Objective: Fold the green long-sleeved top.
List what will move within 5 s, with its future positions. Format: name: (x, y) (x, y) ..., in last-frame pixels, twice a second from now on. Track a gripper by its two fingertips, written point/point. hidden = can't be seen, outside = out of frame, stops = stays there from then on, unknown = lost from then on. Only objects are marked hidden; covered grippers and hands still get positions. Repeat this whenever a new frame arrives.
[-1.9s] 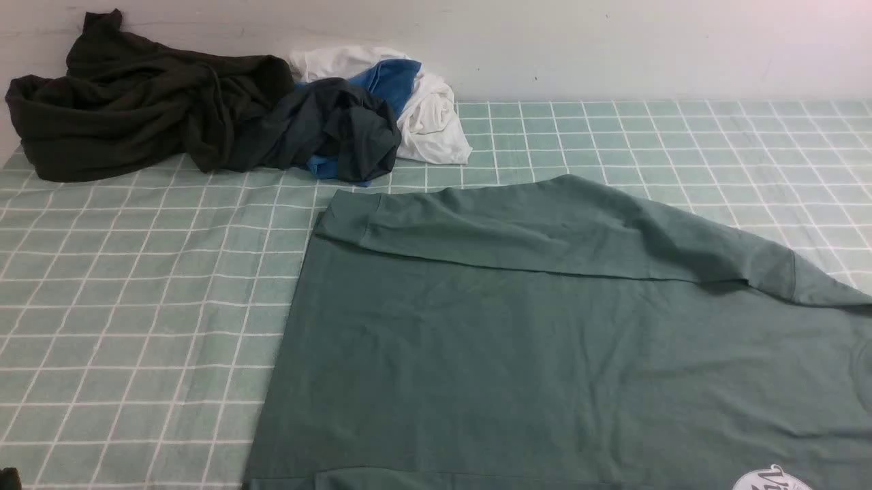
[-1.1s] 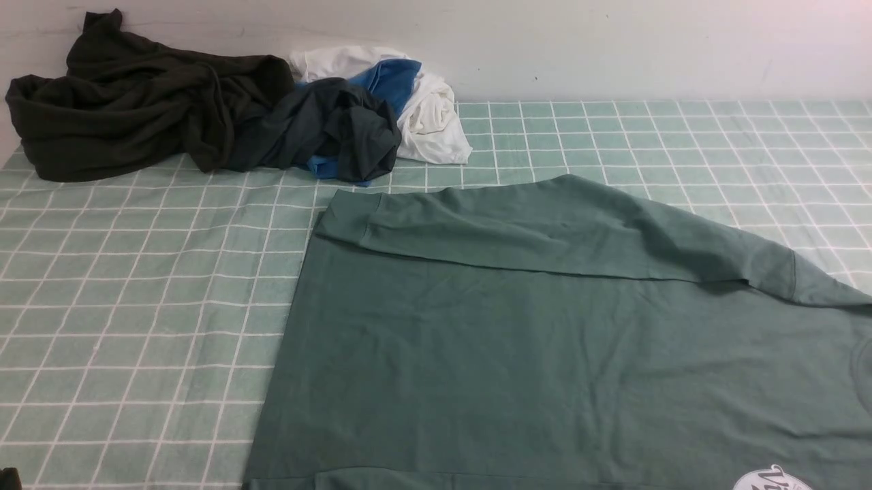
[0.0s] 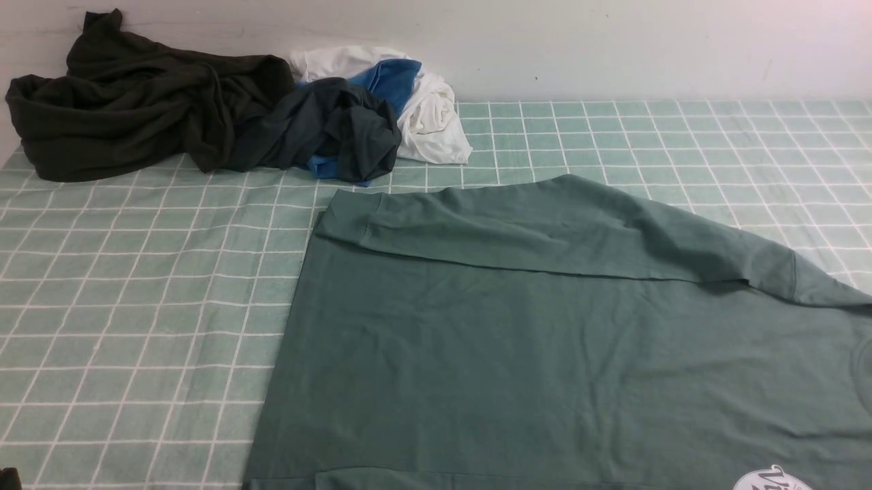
robot's left gripper: outside (59, 479)/(59, 479) (48, 445)/(48, 445) (45, 323)/(45, 323) (236, 439)/(240, 445) (308, 458)/outside (332, 484)/outside (345, 313)/(347, 316) (331, 290)/(344, 305) (284, 196)/(321, 210) (327, 208)/(361, 216)
robot's right gripper: outside outside outside outside (855, 486)/(855, 486) outside outside outside (846, 466)/(846, 466) (838, 443)/(838, 443) (840, 445)/(840, 445)

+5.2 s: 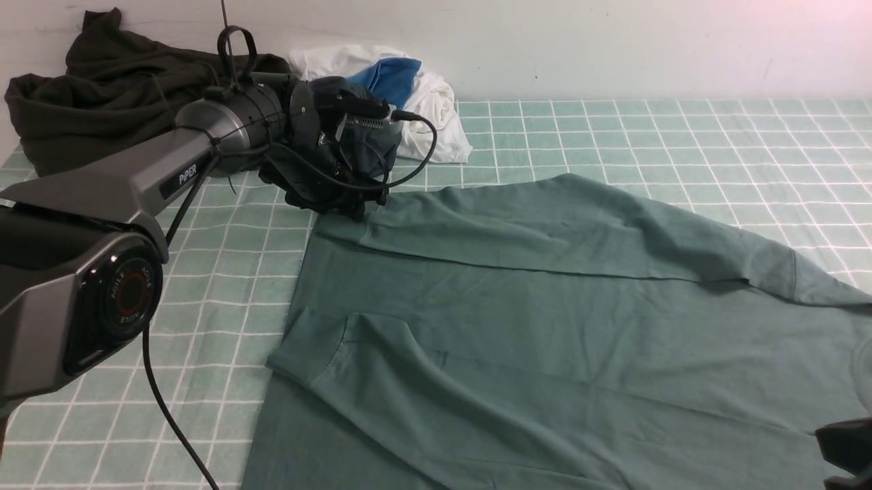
green long-sleeved top: (567, 357) (567, 357) (566, 360) (564, 372) stops
robot's left gripper: (333, 206)/(361, 213) (347, 204)/(349, 204) (340, 152)/(343, 153) (275, 378)/(286, 380) (227, 483)/outside outside outside outside outside outside outside
robot's right gripper: (840, 445)/(840, 445) (841, 449)/(841, 449) (852, 437)/(852, 437) (868, 440)/(868, 440) outside outside outside outside outside outside outside

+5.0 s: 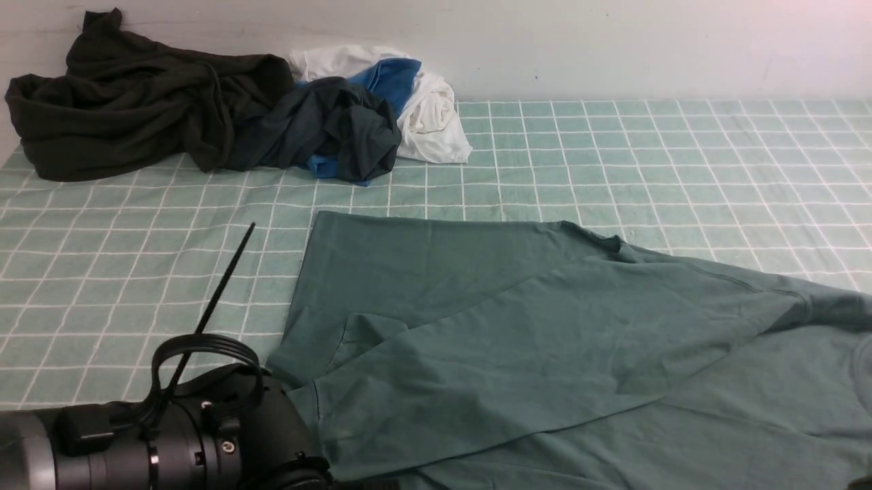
green long-sleeved top: (564, 374) (554, 378) (544, 382) (542, 382) (542, 382) (542, 381) (537, 372) (522, 340) (543, 309) (550, 318) (550, 318)
robot's left gripper: outside outside outside outside outside outside outside (238, 267)/(239, 269) (283, 171)/(284, 172) (258, 171)/(284, 191) (267, 205)/(279, 212)
robot's right gripper: outside outside outside outside outside outside outside (819, 337)/(820, 334) (716, 240)/(718, 236) (699, 225)/(734, 211) (565, 271)/(595, 263)

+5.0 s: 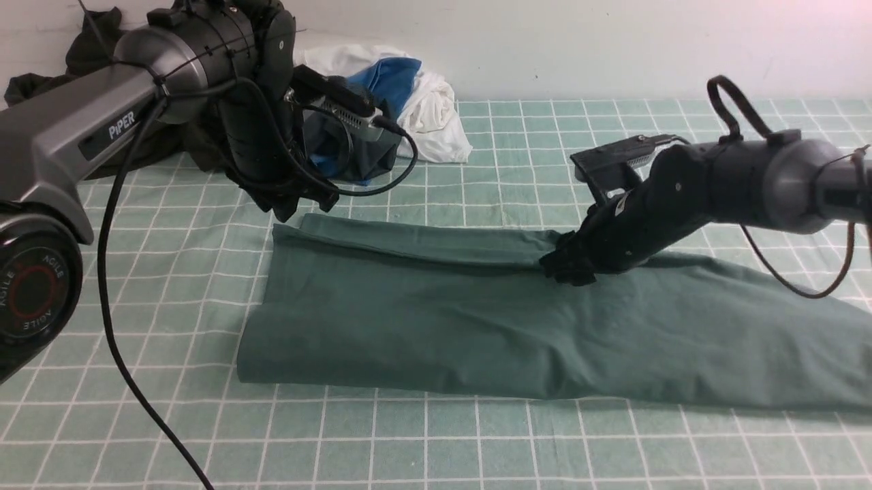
green long-sleeved top: (550, 318) (548, 316) (548, 316) (548, 316) (548, 316) (548, 316) (548, 316) (548, 316) (573, 301) (474, 297) (455, 305)
robot's left gripper: (269, 201)/(282, 209) (287, 191)/(287, 191) (240, 246)/(240, 246) (241, 307)/(241, 307) (246, 313)/(246, 313) (251, 321)/(251, 321) (252, 326)/(252, 326) (252, 327)/(252, 327) (235, 299)/(235, 299) (142, 250)/(142, 250) (31, 326)/(31, 326)
robot's right gripper: (565, 275)/(595, 266) (642, 178)/(676, 175) (744, 192)/(787, 182) (843, 234)/outside outside outside outside outside outside (499, 155)/(504, 153) (315, 240)/(341, 229)

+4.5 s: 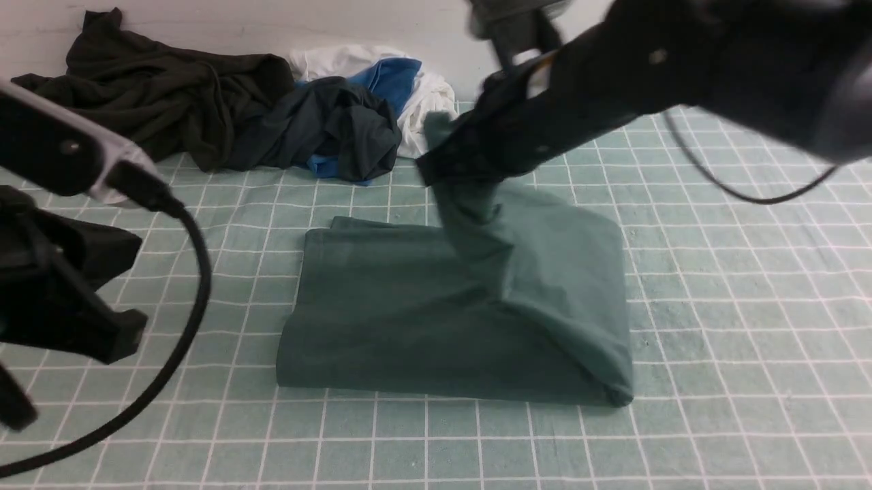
green long-sleeved top: (467, 297) (454, 306) (442, 313) stops
robot's left gripper: (131, 249)/(131, 249) (28, 327)/(28, 327) outside outside outside stops
robot's right gripper: (477, 161)/(481, 159) (311, 236)/(342, 223) (406, 180)/(436, 158) (348, 339)/(365, 326) (306, 270)/(326, 252) (543, 326)/(563, 298) (849, 402)/(855, 382) (834, 394)/(834, 394) outside outside outside

